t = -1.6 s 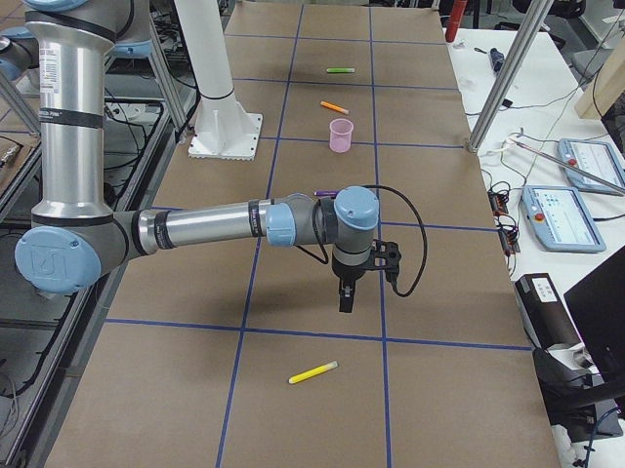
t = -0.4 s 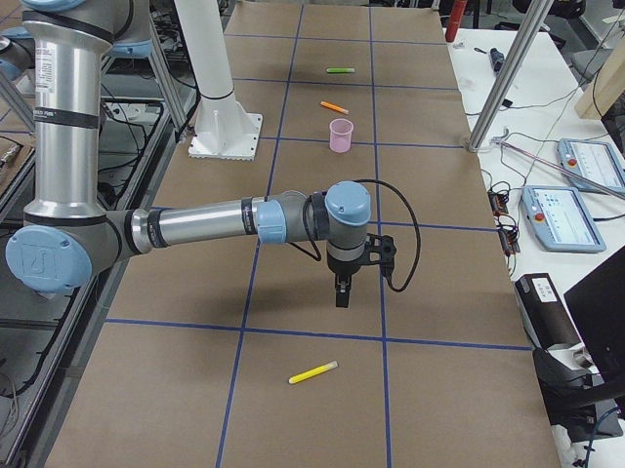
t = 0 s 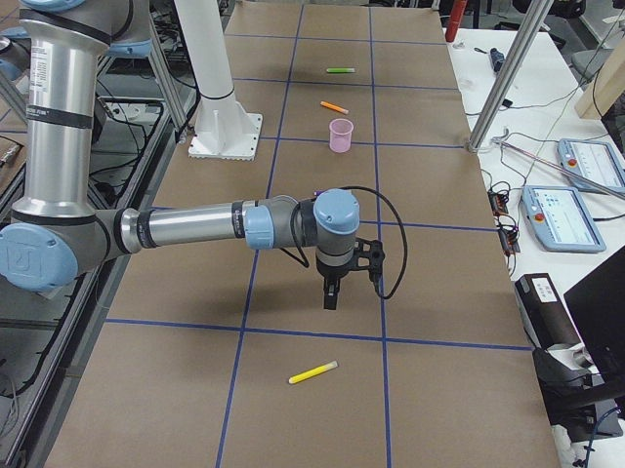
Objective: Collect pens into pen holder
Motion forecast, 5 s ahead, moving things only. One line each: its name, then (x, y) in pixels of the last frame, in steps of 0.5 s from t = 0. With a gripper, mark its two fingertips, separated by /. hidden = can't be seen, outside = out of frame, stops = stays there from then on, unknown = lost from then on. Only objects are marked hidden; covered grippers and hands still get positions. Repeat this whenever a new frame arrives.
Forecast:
robot's left gripper: outside outside/(353, 3) (360, 5)/(355, 11) (361, 11)/(356, 17) stops
robot's right gripper: (330, 271)/(327, 304) (321, 265)/(319, 298) (320, 285)/(319, 318) (321, 328)/(329, 360) (319, 340)/(327, 369) (312, 354)/(319, 380) (311, 358)/(317, 381) (312, 361)/(316, 381) (311, 364)/(315, 380) (313, 368)/(314, 374) (319, 363)/(321, 369)

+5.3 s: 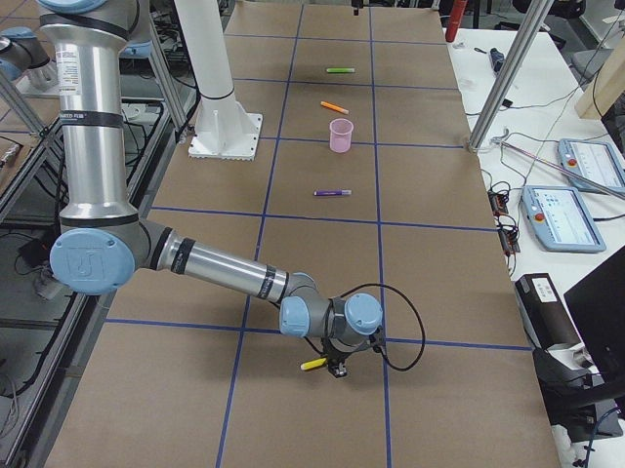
yellow pen: (324, 362) (348, 306) (365, 250) (363, 196) (362, 141) (358, 113) (351, 124) (346, 130) (343, 132) (341, 134) hidden
robot's left gripper: (363, 11)/(358, 17) (365, 11)/(359, 18) (369, 28)/(365, 34) (366, 37)/(364, 43) (367, 39)/(365, 45) (367, 39)/(365, 45) (367, 38)/(365, 44) (367, 38)/(365, 45) (367, 38)/(366, 46) (357, 48)/(357, 58) (349, 55)/(349, 65)
robot's right gripper: (325, 357)/(326, 363) (346, 318)/(347, 324) (369, 244)/(370, 250) (381, 152)/(380, 157) (368, 113)/(367, 117) (361, 109)/(360, 113) (353, 115)/(352, 119) (349, 119)/(347, 126) (352, 114)/(349, 125) (366, 138)/(364, 150) (378, 181)/(376, 193)

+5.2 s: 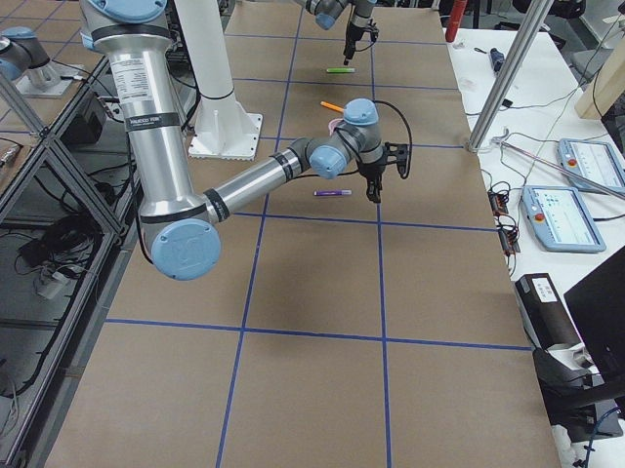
green pen: (340, 70) (340, 70) (340, 70) (340, 70) (340, 70) (342, 69) (346, 67) (348, 70) (347, 78) (347, 88) (347, 104)
robot's left gripper: (345, 58)/(345, 67) (338, 66)/(338, 75) (338, 69)/(338, 76) (339, 69)/(339, 75) (341, 69)/(340, 75) (342, 70)/(342, 74) (345, 70)/(345, 72) (354, 67)/(354, 68) (355, 75)/(354, 77) (349, 90)/(347, 92) (352, 109)/(350, 111)
robot's right gripper: (379, 194)/(378, 206) (378, 213)/(378, 226) stops

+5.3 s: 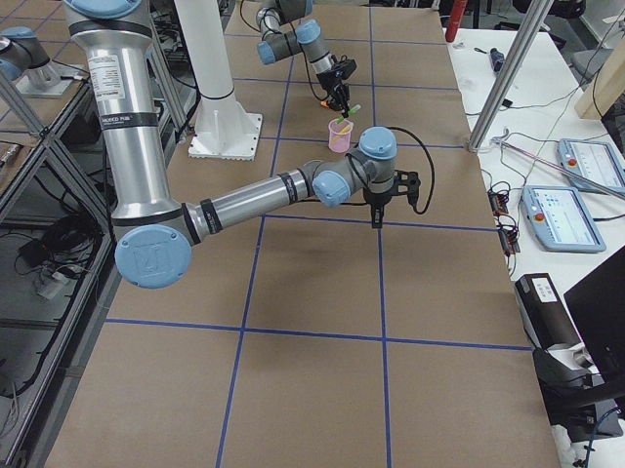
purple pen: hidden hidden hidden (332, 193) (332, 193) (332, 193) (332, 193) (332, 193) (334, 188) (337, 183) (343, 163)
robot's left gripper: (350, 116)/(348, 118) (352, 115)/(348, 120) (368, 85)/(361, 96) (380, 57)/(375, 67) (383, 51)/(378, 61) stops
robot's right gripper: (378, 213)/(378, 227) (378, 211)/(378, 226) (371, 185)/(370, 206) (361, 169)/(359, 188) (347, 172)/(347, 188) (343, 178)/(345, 193) (341, 183)/(344, 198) (336, 184)/(339, 197) (334, 189)/(336, 198) (337, 191)/(337, 194) (347, 164)/(347, 167)

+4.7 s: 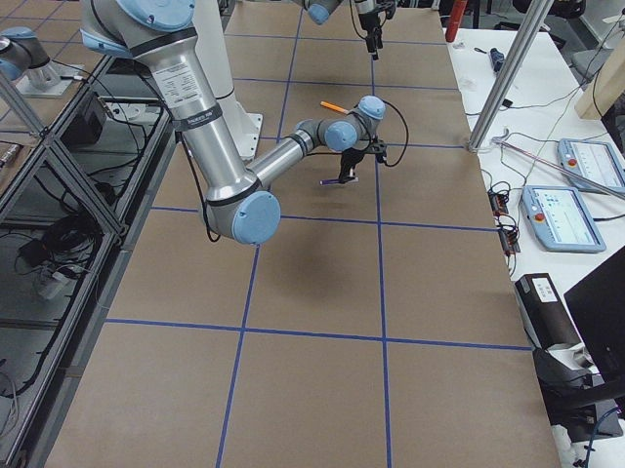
purple pen: (339, 180) (346, 148) (350, 124) (346, 121) (344, 123) (342, 128) (340, 133) stops
robot's left gripper: (382, 51)/(378, 61) (384, 50)/(380, 61) (381, 55)/(377, 66) (381, 56)/(377, 68) (380, 58)/(376, 69) (372, 68)/(368, 79) (355, 82)/(347, 94) (348, 94)/(337, 102) (342, 102)/(332, 109) stops
robot's right gripper: (341, 181)/(341, 185) (351, 145)/(351, 148) (349, 120)/(349, 123) (345, 116)/(345, 120) (347, 121)/(347, 125) (348, 110)/(346, 127) (362, 131)/(360, 150) (370, 167)/(372, 188) (372, 194)/(374, 217) (371, 199)/(373, 222) (371, 200)/(373, 224)

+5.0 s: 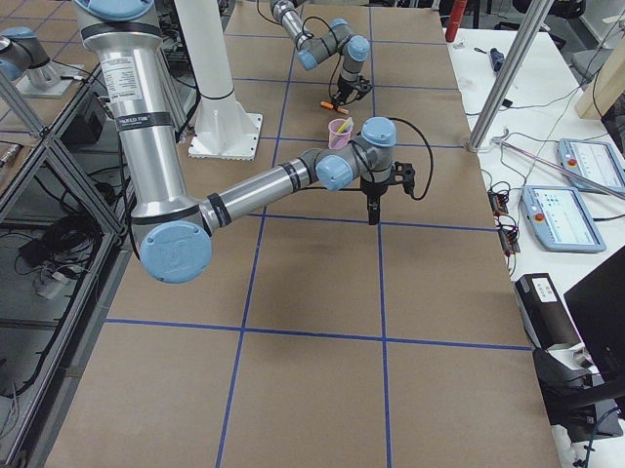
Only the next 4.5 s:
orange pen: (334, 107) (334, 107) (334, 107) (334, 107) (337, 103) (341, 98) (345, 94) (346, 105) (346, 117) (343, 127)
robot's left gripper: (344, 104)/(336, 111) (342, 106)/(336, 112) (341, 107)/(336, 111) (341, 107)/(336, 111) (340, 108)/(337, 111) (342, 104)/(340, 105) (351, 94)/(349, 96) (355, 105)/(353, 106) (352, 119)/(349, 121) (351, 122)/(348, 125)

